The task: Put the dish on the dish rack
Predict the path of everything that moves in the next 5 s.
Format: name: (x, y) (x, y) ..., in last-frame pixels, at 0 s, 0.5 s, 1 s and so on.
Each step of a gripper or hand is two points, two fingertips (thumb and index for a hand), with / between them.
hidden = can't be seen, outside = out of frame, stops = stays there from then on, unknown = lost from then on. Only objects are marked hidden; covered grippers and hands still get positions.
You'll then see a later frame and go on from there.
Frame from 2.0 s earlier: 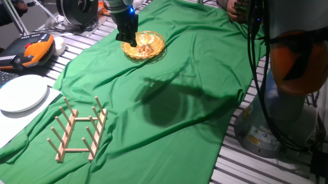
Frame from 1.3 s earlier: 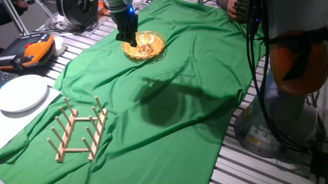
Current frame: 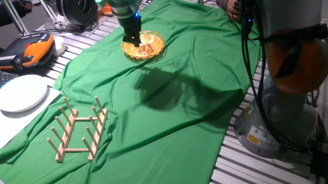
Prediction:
yellow wicker dish: (143, 45) (143, 45) (143, 45) (143, 45) (143, 45) (143, 45) (143, 44) (143, 42) (142, 45) (139, 40) (138, 37)
gripper: (137, 46)/(138, 43) (133, 52)/(136, 44) (132, 55)/(135, 47) (133, 56)/(136, 48) (135, 58)/(138, 50) (136, 59)/(138, 51) (138, 56)/(139, 54) (137, 48)/(137, 48) (135, 42)/(135, 41) (130, 35)/(130, 35) (126, 30)/(126, 30)

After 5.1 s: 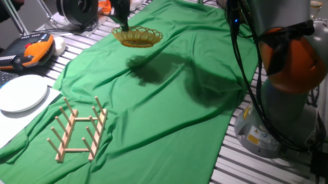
yellow wicker dish: (137, 37) (138, 40) (140, 39) (137, 40) (133, 44) (126, 48) (121, 58) (113, 65) (112, 61) stops
gripper: (126, 30)/(126, 30) (126, 33)/(126, 32) (126, 33)/(126, 32) (126, 33)/(126, 32) (120, 33)/(120, 32) (108, 34)/(108, 34) (102, 43)/(103, 43) (92, 53)/(93, 53) stops

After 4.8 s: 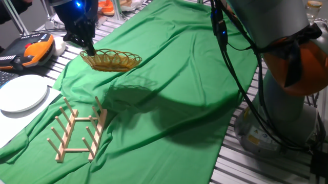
yellow wicker dish: (111, 60) (110, 61) (109, 61) (102, 65) (94, 70) (87, 75) (86, 76) (88, 76) stops
gripper: (92, 54)/(93, 53) (92, 54)/(92, 53) (92, 54)/(92, 53) (92, 54)/(92, 53) (83, 57)/(84, 56) (63, 63)/(64, 62) (62, 63)/(63, 62) (65, 62)/(66, 61) stops

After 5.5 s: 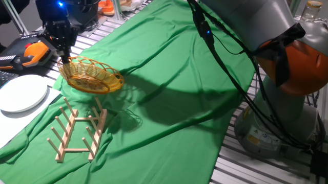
yellow wicker dish: (91, 75) (91, 73) (91, 73) (91, 74) (91, 75) (91, 74) (91, 74) (89, 75) (83, 74) (82, 78) (85, 84)
wooden dish rack: (80, 131) (80, 131) (86, 127) (87, 126) stops
human hand: outside (61, 111)/(61, 121) (74, 106)/(73, 111) outside outside outside outside outside outside outside outside
gripper: (67, 62)/(68, 61) (67, 61)/(68, 61) (67, 61)/(68, 61) (67, 61)/(68, 61) (67, 61)/(68, 61) (67, 61)/(68, 61) (67, 62)/(68, 61) (66, 61)/(67, 61) (58, 56)/(59, 56) (56, 59)/(57, 59) (63, 67)/(64, 67)

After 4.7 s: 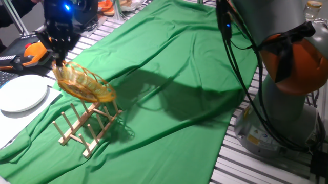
yellow wicker dish: (84, 82) (87, 86) (89, 84) (91, 84) (92, 84) (95, 83) (97, 84) stops
gripper: (60, 64)/(61, 64) (65, 69)/(66, 69) (69, 67)/(70, 67) (75, 64)/(76, 64) (79, 65)/(80, 65) stops

